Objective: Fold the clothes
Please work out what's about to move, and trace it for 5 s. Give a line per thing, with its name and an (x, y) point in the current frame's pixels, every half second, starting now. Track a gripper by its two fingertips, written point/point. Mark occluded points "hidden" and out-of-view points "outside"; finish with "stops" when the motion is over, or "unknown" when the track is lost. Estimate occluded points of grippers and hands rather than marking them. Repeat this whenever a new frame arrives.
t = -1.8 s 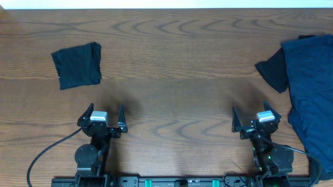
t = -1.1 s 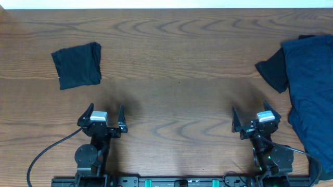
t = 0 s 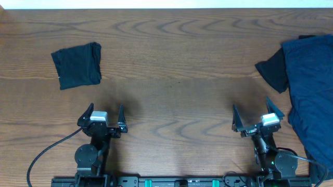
blue shorts: (313, 96) (313, 96) (313, 96) (313, 96) (313, 96) (313, 96) (309, 96) (305, 97) (246, 93) (206, 95) (198, 97)
robot's right gripper: (235, 104)/(264, 97) (250, 85)/(284, 82) (273, 36)/(307, 34) (281, 40)/(296, 40) (284, 53)/(298, 53) (288, 55)/(295, 55) (296, 50)/(296, 50) (273, 34)/(273, 34) (178, 58)/(178, 58) (134, 94)/(136, 93) (140, 80)/(151, 73)

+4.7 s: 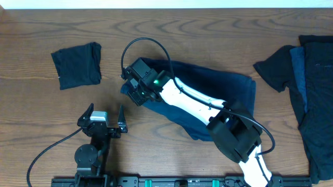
robot's right gripper: (133, 95)/(137, 92) (164, 66)/(170, 63) (232, 70)/(232, 70) (234, 87)/(236, 87) (232, 85)/(234, 85) (261, 62)/(267, 63) (269, 71)/(272, 71) (273, 69)/(276, 70) (289, 66)/(294, 68) (281, 36)/(286, 37) (241, 72)/(241, 72)

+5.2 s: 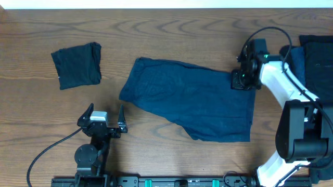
robot's right gripper: (237, 85)/(237, 85) (238, 79)/(238, 79) (239, 76)/(239, 76) (243, 87)/(243, 87) (238, 109)/(238, 109) (235, 97)/(235, 97) (233, 90)/(238, 91) (230, 84)/(246, 86) stops

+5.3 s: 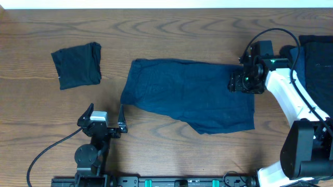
robot's left gripper: (94, 104)/(122, 106) (94, 104)/(122, 106) (94, 104)/(122, 106) (94, 104)/(122, 106) (100, 105)/(126, 107) (94, 74)/(123, 74) (108, 47)/(133, 45) (117, 55)/(136, 55) (127, 57)/(144, 62) (131, 54)/(145, 64) (133, 59)/(145, 68)

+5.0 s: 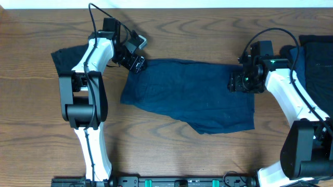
robot's left gripper: (133, 59)/(145, 68) (136, 64)/(141, 67) (137, 61)/(139, 62) (137, 59)/(139, 59) (137, 60)/(139, 60) (137, 61)/(139, 61) (137, 61)/(139, 61) (137, 62)/(139, 62) (137, 62)/(139, 62) (138, 67)/(138, 67) (141, 81)/(141, 81)
robot's right gripper: (229, 86)/(245, 87) (229, 86)/(245, 87) (229, 86)/(245, 87) (235, 85)/(246, 86) (260, 70)/(269, 73) (250, 67)/(258, 68) (240, 67)/(247, 68) (235, 69)/(241, 68) (241, 69)/(241, 69) (245, 80)/(245, 80) (248, 91)/(248, 91)

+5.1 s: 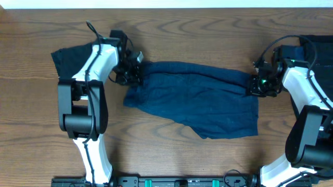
blue shorts: (198, 97) (198, 97) (201, 81) (199, 71) (197, 72) (195, 76) (196, 86) (197, 94) stops
robot's left gripper: (141, 86)/(142, 86) (143, 87)/(144, 87) (147, 78)/(147, 77) (145, 70)/(146, 70) (136, 64)/(137, 64) (130, 101)/(131, 101) (128, 121)/(131, 121) (125, 134)/(130, 133) (124, 121)/(133, 119) (126, 112)/(136, 111) (133, 107)/(146, 105)
robot's right gripper: (247, 92)/(247, 92) (246, 96)/(246, 96) (245, 73)/(245, 73) (240, 64)/(240, 64) (248, 63)/(248, 63) (247, 103)/(247, 103) (259, 121)/(259, 121) (254, 134)/(261, 137) (253, 111)/(267, 116) (253, 100)/(260, 102) (254, 94)/(261, 96)

